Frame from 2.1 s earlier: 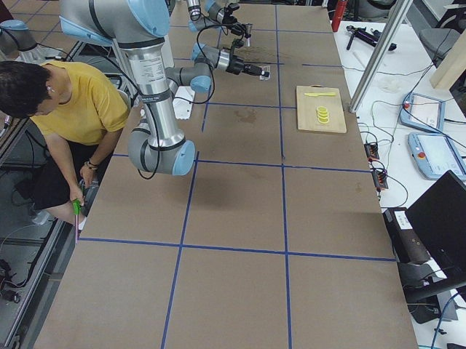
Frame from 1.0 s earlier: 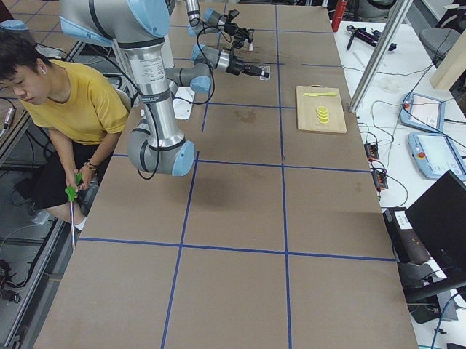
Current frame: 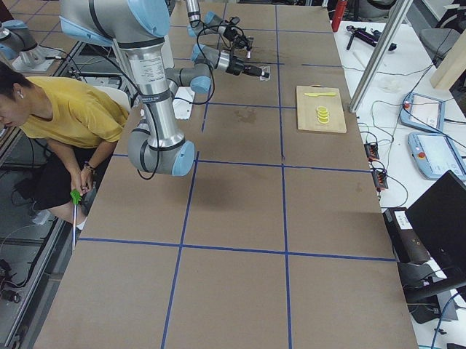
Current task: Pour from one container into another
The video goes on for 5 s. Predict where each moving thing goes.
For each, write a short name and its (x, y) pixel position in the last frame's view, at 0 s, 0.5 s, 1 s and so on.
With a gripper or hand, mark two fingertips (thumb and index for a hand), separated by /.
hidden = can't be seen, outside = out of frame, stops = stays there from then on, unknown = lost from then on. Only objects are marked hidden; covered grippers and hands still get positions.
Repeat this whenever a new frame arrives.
metal rod with green handle: (75, 218) (74, 220) (74, 218) (74, 215) (74, 213) (74, 211) (73, 206) (73, 198) (72, 193) (74, 195) (74, 196)
hand on the left: (79, 190)/(74, 195) (77, 190)/(72, 194) (75, 186)/(70, 191) (73, 180)/(68, 185) (72, 175)/(67, 180) (71, 174)/(66, 179) (70, 168)/(64, 173) (69, 158)/(62, 164) (69, 151)/(60, 158) (71, 154)/(63, 160) (72, 154)/(65, 161)
hand on the right: (82, 184)/(83, 193) (80, 184)/(80, 194) (78, 182)/(79, 192) (76, 178)/(77, 188) (74, 175)/(76, 184) (72, 174)/(75, 184) (70, 171)/(74, 181) (69, 167)/(72, 177) (68, 163)/(70, 174) stops

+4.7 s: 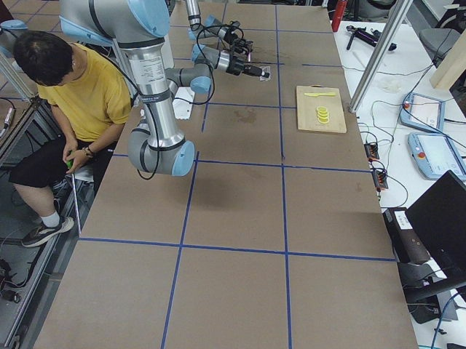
robot's left gripper: (249, 55)/(246, 58) (250, 54)/(245, 59) (251, 49)/(245, 55) (252, 43)/(247, 49) (253, 39)/(247, 44) (260, 32)/(252, 39) (274, 21)/(264, 30) (283, 4)/(274, 15) outside outside outside

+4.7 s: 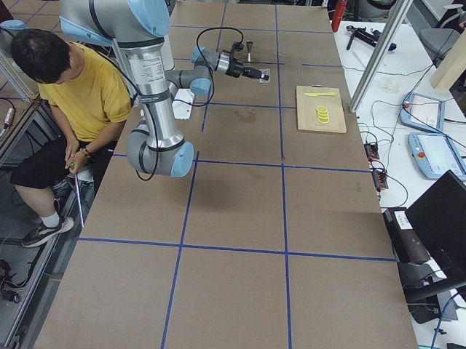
small clear glass: (265, 76) (265, 77) (264, 78) (263, 87) (259, 106) (256, 125) (251, 140) (246, 150) (241, 158) stops
hand on the right: (67, 166)/(72, 173) (66, 165)/(72, 173) (64, 165)/(71, 173) (63, 165)/(70, 173) (63, 165)/(70, 173) (63, 166)/(69, 174) (63, 165)/(68, 174) (64, 163)/(68, 173) (64, 162)/(68, 173) (62, 163)/(68, 173) (58, 139)/(60, 144)
robot's left gripper: outside outside/(266, 4) (267, 3)/(262, 8) (268, 2)/(265, 7) stops
robot's right gripper: (266, 79)/(269, 79) (266, 79)/(269, 79) (266, 81)/(269, 81) (265, 84)/(268, 85) (262, 100)/(265, 104) (258, 124)/(259, 131) (253, 142)/(252, 150) (247, 152)/(246, 160) (245, 158)/(244, 166) stops

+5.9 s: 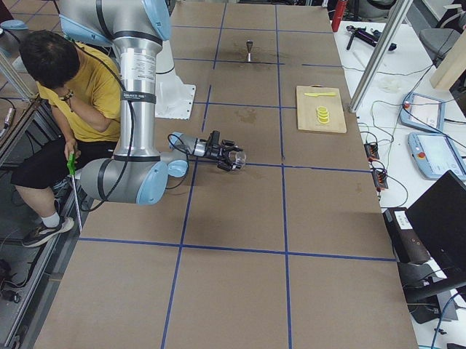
hand on the right: (51, 88)/(44, 83) (53, 84)/(44, 80) (56, 80)/(44, 77) (58, 77)/(44, 75) outside outside outside (63, 89)/(57, 84) (62, 90)/(57, 86) (62, 93)/(56, 88) (62, 105)/(59, 102)
robot's right gripper: (243, 152)/(241, 167) (244, 142)/(243, 157) (248, 134)/(248, 149) (267, 142)/(267, 157) (280, 163)/(283, 179) (276, 188)/(282, 208) (252, 218)/(251, 243) (245, 231)/(239, 257) (244, 231)/(239, 258) (247, 227)/(243, 253) (248, 225)/(245, 251)

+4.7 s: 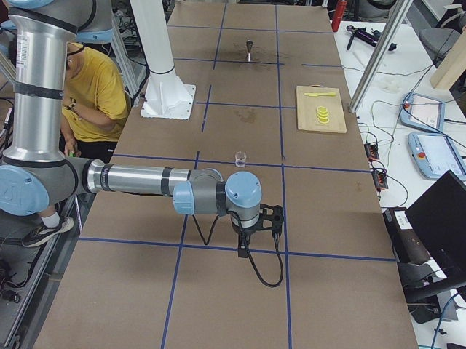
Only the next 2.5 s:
hand on the right: (61, 95)/(56, 89) (63, 114)/(61, 113) (65, 134)/(67, 137) (67, 151)/(72, 159) (70, 152)/(73, 159) (72, 153)/(74, 160)

